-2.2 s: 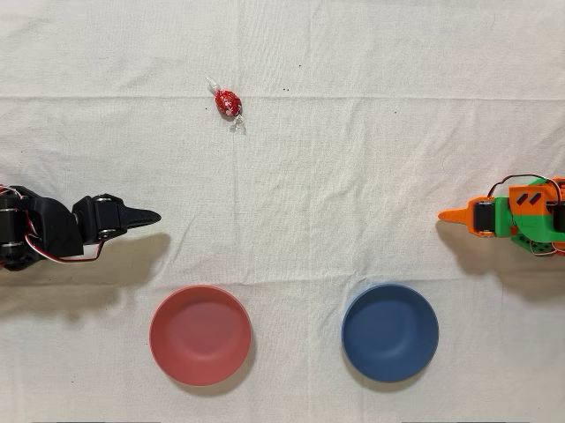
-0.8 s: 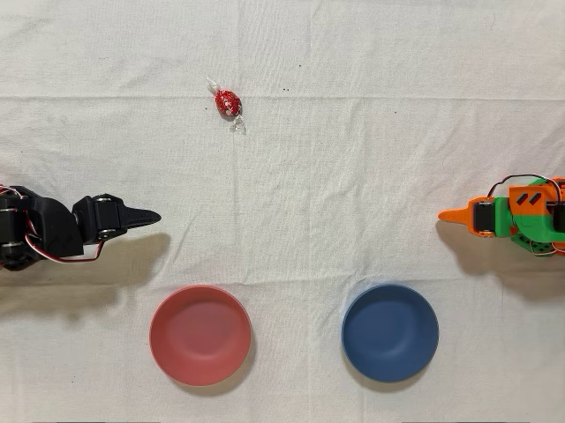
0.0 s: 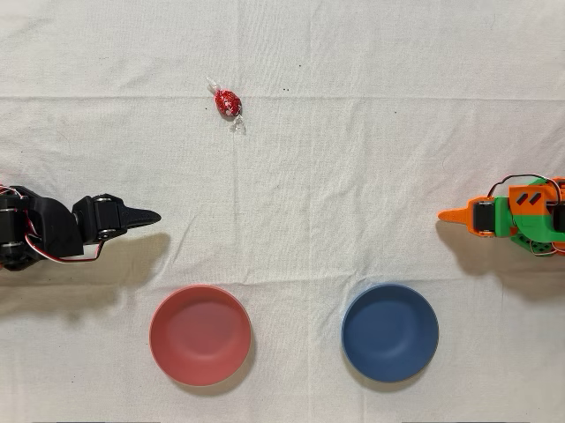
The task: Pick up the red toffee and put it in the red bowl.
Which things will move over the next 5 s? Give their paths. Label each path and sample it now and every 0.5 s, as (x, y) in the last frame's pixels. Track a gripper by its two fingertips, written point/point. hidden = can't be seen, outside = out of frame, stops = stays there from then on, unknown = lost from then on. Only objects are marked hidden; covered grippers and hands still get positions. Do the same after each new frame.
gripper: (157, 218)/(157, 218) (156, 218)/(156, 218) (155, 220)/(155, 220) (157, 219)/(157, 219) (169, 153)/(170, 152) (184, 107)/(190, 97) (197, 108)/(215, 82) (203, 115)/(223, 88) (213, 111)/(231, 84) (224, 109)/(241, 82) (228, 108)/(241, 87)

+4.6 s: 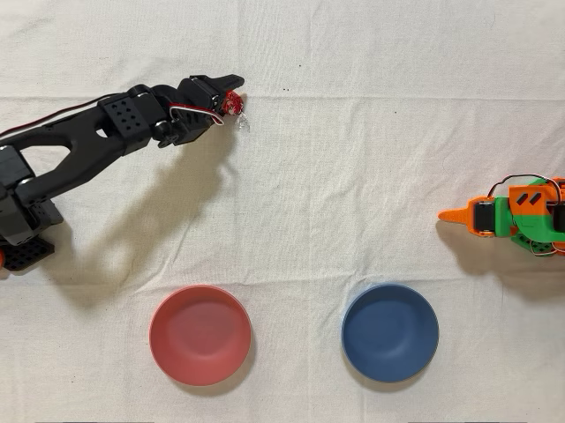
red wrapped toffee: (231, 103) (233, 102) (230, 104) (234, 134) (239, 164) (237, 214) (229, 293) (208, 335) (201, 355) (204, 342) (205, 332)
gripper: (226, 109)/(243, 82) (229, 108)/(240, 89) (229, 108)/(233, 100) (224, 111)/(228, 104) (231, 130)/(236, 124) (244, 213)/(249, 208) (232, 294)/(238, 290) (208, 349)/(214, 346) (202, 356)/(208, 354) (202, 364)/(233, 359) (196, 377)/(230, 374)

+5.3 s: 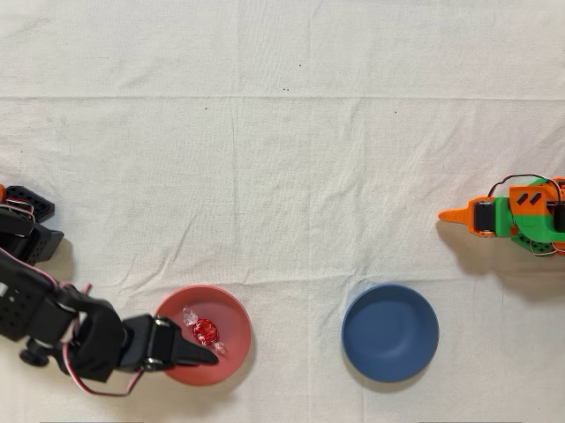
gripper: (203, 364)/(215, 364) (178, 284)/(178, 284) (166, 236)/(166, 236) (178, 225)/(178, 225) (174, 223)/(174, 223) (157, 223)/(157, 223) stops

